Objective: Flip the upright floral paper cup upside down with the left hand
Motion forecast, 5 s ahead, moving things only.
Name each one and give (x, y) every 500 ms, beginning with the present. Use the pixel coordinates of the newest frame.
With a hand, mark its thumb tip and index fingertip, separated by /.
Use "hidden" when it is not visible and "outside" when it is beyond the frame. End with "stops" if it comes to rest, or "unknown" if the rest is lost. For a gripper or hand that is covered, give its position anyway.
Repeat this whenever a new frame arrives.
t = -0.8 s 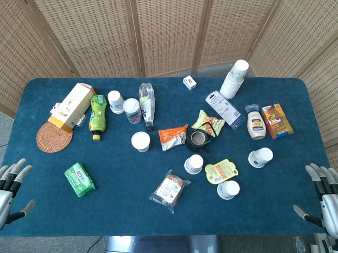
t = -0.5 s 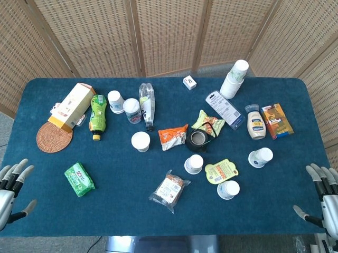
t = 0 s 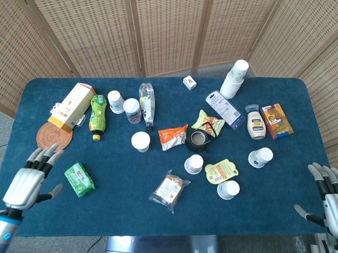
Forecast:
floral paper cup: (141, 142) (141, 142) (141, 142) (141, 142) (141, 142) (140, 144) (143, 151) (138, 156) (137, 155) hidden hidden
left robot hand: (61, 185)/(63, 151) (98, 168)/(108, 137) (125, 156)/(137, 127) (135, 154)/(147, 126) (138, 153)/(148, 128) (139, 153)/(147, 132) (141, 160)/(146, 137) (134, 165)/(139, 142) (131, 166)/(139, 140) (138, 167)/(148, 140) (144, 167)/(155, 141)
right robot hand: (295, 206)/(309, 166) (299, 205)/(314, 165) (302, 204)/(318, 164) (304, 203)/(321, 163) (304, 203)/(322, 163) (304, 203)/(321, 163) (300, 204)/(316, 164) (299, 204)/(315, 164) (299, 204)/(314, 164) (300, 204)/(315, 164) (301, 204)/(318, 164)

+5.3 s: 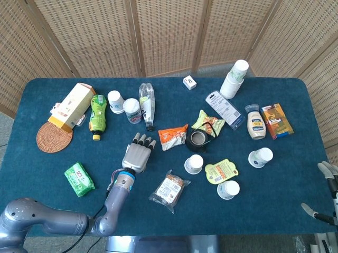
floral paper cup: hidden hidden hidden (142, 154) (142, 154) (143, 154) (141, 156) (137, 158) stops
left robot hand: (145, 166)/(155, 141) (144, 165)/(150, 146) (145, 163)/(149, 146) (147, 163)/(150, 146) (147, 162)/(149, 144) (147, 162)/(148, 143) (144, 163)/(146, 143) (135, 164)/(138, 142) (119, 164)/(122, 142) (84, 172)/(87, 149) (44, 186)/(45, 160)
right robot hand: (302, 204)/(318, 164) (301, 204)/(317, 164) (300, 204)/(315, 164) (299, 204)/(313, 165) (298, 205)/(311, 165) (298, 205)/(312, 165) (298, 205)/(312, 165) (297, 205)/(311, 165) (296, 205)/(310, 165) (294, 206)/(307, 166) (292, 206)/(303, 166)

